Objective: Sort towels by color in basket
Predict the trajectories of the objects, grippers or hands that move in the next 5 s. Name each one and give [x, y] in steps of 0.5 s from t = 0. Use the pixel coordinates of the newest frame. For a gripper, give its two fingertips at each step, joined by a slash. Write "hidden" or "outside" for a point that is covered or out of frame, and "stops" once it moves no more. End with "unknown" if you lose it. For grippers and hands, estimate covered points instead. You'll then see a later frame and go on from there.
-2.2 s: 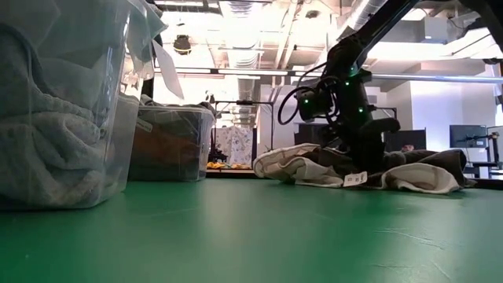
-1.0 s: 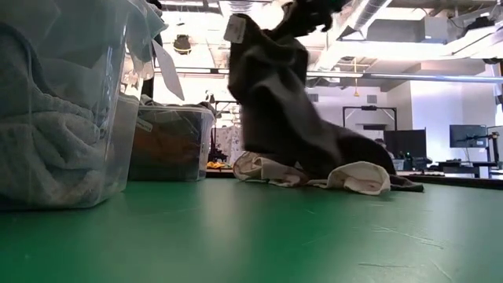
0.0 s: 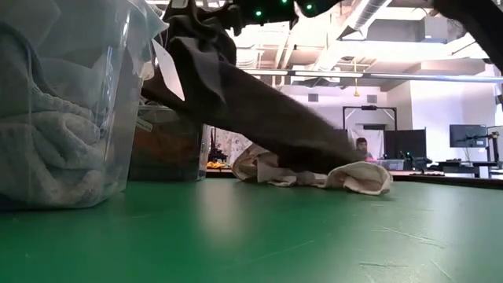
dark gray towel: [240, 101] [223, 118] [220, 134] [223, 140] [225, 142] [225, 142] [226, 142] [226, 142] [225, 143] [217, 129] [200, 90]
robot's left gripper: [155, 41]/[139, 30] [150, 55]/[143, 50] [151, 54]/[150, 55] [168, 53]/[167, 58] [173, 82]/[174, 88] [175, 110]/[176, 114] [174, 111]/[175, 114] [171, 112]/[173, 116] [171, 112]/[173, 116] [172, 112]/[174, 115] [169, 86]/[172, 88]
robot's right gripper: [201, 17]/[201, 17] [195, 29]/[196, 29] [184, 80]/[184, 80] [183, 95]/[183, 95] [182, 99]/[182, 99] [203, 78]/[199, 80] [265, 108]/[258, 119] [249, 156]/[244, 164] [254, 169]/[251, 170] [248, 157]/[247, 157] [209, 60]/[209, 60]

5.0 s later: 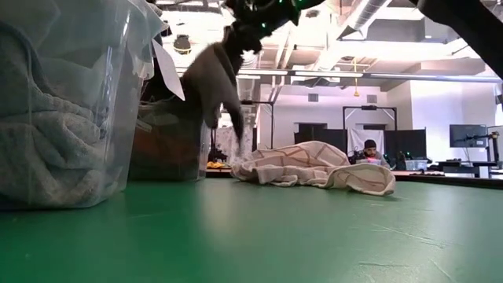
dark gray towel: [200, 90] [179, 79] [179, 110] [179, 115] [177, 116] [172, 113] [171, 114] [169, 112] [168, 110] [166, 107] [163, 107]
robot's left gripper: [169, 86]/[172, 88] [156, 70]/[159, 69] [158, 56]/[160, 55] [186, 72]/[183, 75] [174, 100]/[176, 104] [157, 113]/[161, 115] [148, 140]/[153, 141] [143, 141]/[149, 137] [143, 115]/[148, 109] [139, 102]/[142, 98] [120, 129]/[122, 128]
robot's right gripper: [209, 60]/[209, 60] [191, 41]/[191, 41] [179, 82]/[179, 82] [176, 82]/[176, 82] [183, 87]/[183, 88] [202, 95]/[201, 98] [220, 94]/[217, 99] [234, 100]/[229, 106] [241, 99]/[235, 105] [238, 46]/[229, 52] [207, 53]/[200, 55]

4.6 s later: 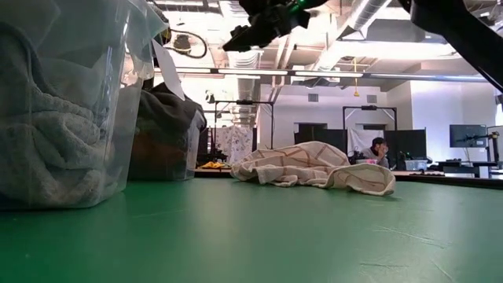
robot's left gripper: [137, 104]/[140, 101] [118, 131]/[120, 130] [128, 117]/[131, 115] [131, 101]/[134, 99] [164, 67]/[165, 63] [178, 101]/[177, 100] [173, 136]/[173, 134] [170, 146]/[170, 143] [167, 100]/[167, 95] [167, 47]/[167, 37] [167, 47]/[160, 33]
robot's right gripper: [233, 43]/[224, 49] [204, 58]/[198, 60] [195, 60]/[193, 62] [181, 90]/[183, 93] [178, 100]/[180, 103] [197, 88]/[197, 92] [225, 87]/[223, 91] [242, 98]/[239, 103] [257, 107]/[254, 112] [291, 113]/[288, 120] [309, 126]/[306, 134]

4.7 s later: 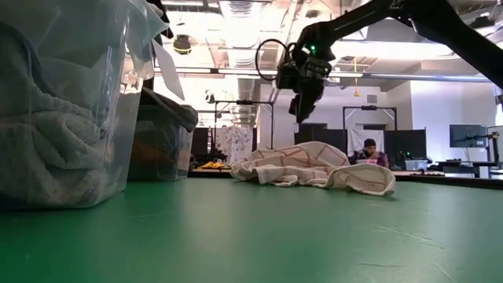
cream checked towel: [313, 167] [313, 169] [313, 171] [315, 172] [320, 172] [315, 146] [294, 122] [305, 153] [313, 170] [306, 172] [294, 173]
robot's left gripper: [171, 36]/[168, 25] [165, 55]/[155, 40] [165, 47]/[146, 27] [164, 52]/[142, 32] [171, 26]/[143, 4] [172, 24]/[144, 4] [178, 29]/[153, 13] [178, 29]/[152, 14] [179, 27]/[154, 12] [181, 27]/[156, 12] [188, 26]/[168, 12]
robot's right gripper: [301, 114]/[298, 122] [307, 136]/[304, 143] [303, 161]/[301, 166] [310, 187]/[305, 192] [309, 192]/[309, 192] [295, 110]/[295, 110] [291, 24]/[290, 24] [323, 138]/[322, 139] [334, 181]/[318, 184] [331, 194]/[305, 195] [307, 199]/[302, 198]

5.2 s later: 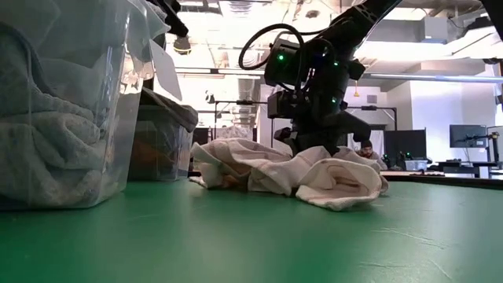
cream checked towel: [291, 173] [248, 127] [199, 39] [168, 9] [160, 30] [157, 59] [151, 79] [157, 80] [157, 69] [149, 69] [145, 69]
robot's left gripper: [187, 27]/[169, 14] [130, 29]/[114, 14] [95, 43]/[81, 33] [83, 47]/[73, 40] [81, 45]/[73, 37] [106, 14]/outside outside [95, 18]/outside [69, 55]/[26, 22] [59, 98]/[14, 79] [63, 99]/[22, 82]
robot's right gripper: [305, 199]/[302, 199] [255, 106]/[253, 106] outside outside outside outside [89, 21]/[86, 22] [104, 35]/[101, 37] [186, 9]/[168, 16] [276, 74]/[256, 91] [249, 123]/[234, 136]

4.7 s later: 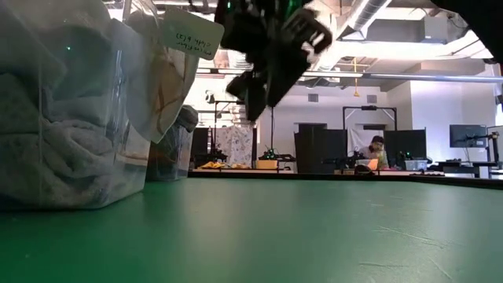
cream checked towel: [145, 69] [145, 69] [144, 69] [144, 69] [144, 69] [144, 69] [144, 69] [144, 69] [142, 69] [141, 65] [141, 54]
robot's left gripper: [60, 98]/[14, 80] [64, 99]/[22, 82] [67, 100]/[27, 84] [75, 96]/[36, 79] [76, 97]/[39, 80] [77, 96]/[40, 79] [78, 96]/[41, 79] [82, 95]/[47, 78] [83, 95]/[48, 77] [86, 87]/[52, 68] [86, 66]/[50, 42]
robot's right gripper: [272, 100]/[254, 115] [222, 111]/[209, 124] [186, 86]/[182, 104] [178, 101]/[182, 102] [204, 85]/[204, 85] [273, 45]/[272, 45] [270, 40]/[268, 41] [233, 38]/[219, 52] [174, 60]/[175, 69] [171, 57]/[171, 57] outside

